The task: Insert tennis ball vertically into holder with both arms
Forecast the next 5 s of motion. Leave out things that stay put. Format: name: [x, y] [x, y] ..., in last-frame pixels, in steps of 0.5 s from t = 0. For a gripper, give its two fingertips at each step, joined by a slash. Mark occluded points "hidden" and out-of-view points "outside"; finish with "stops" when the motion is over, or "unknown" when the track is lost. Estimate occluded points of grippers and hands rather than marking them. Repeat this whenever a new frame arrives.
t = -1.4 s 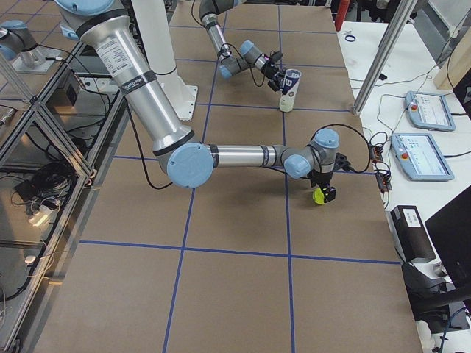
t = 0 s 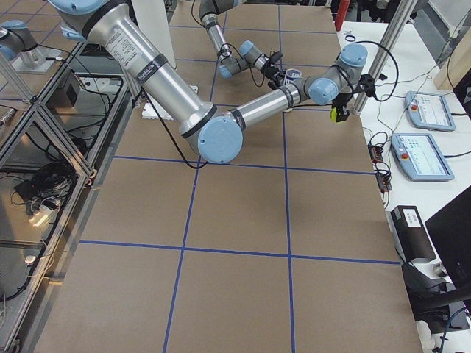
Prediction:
yellow tennis ball: [336, 115] [324, 96] [311, 77] [300, 60] [296, 69] [293, 74] hidden hidden hidden hidden hidden
robot's left gripper: [294, 85]/[286, 93] [294, 85]/[287, 93] [294, 85]/[287, 93] [294, 85]/[287, 93] [294, 85]/[287, 93] [294, 85]/[287, 93] [294, 85]/[287, 93] [294, 85]/[285, 94] [292, 84]/[283, 93] [286, 80]/[277, 89] [274, 73]/[265, 81]
robot's right gripper: [334, 110]/[338, 122] [321, 66]/[322, 77] [305, 51]/[306, 62] [297, 56]/[298, 66] [295, 61]/[296, 72] [290, 59]/[291, 73] [288, 58]/[290, 73] [288, 58]/[289, 73] [288, 58]/[289, 73] [290, 48]/[291, 64] [305, 44]/[304, 63]

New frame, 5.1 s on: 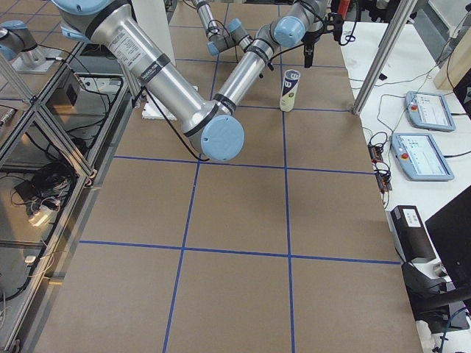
robot's left gripper: [273, 71]/[263, 78] [282, 51]/[273, 58] [292, 30]/[285, 39] [290, 24]/[285, 31] [290, 17]/[287, 24] outside/[285, 6] outside/[279, 1] outside stops
robot's right gripper: [306, 47]/[306, 66] [316, 95]/[320, 115] [307, 144]/[313, 164] [297, 161]/[302, 182] [293, 169]/[298, 190] [284, 181]/[288, 203] [275, 191]/[277, 213] [270, 203]/[272, 227] [269, 210]/[269, 235] [267, 213]/[267, 239] [266, 214]/[265, 240]

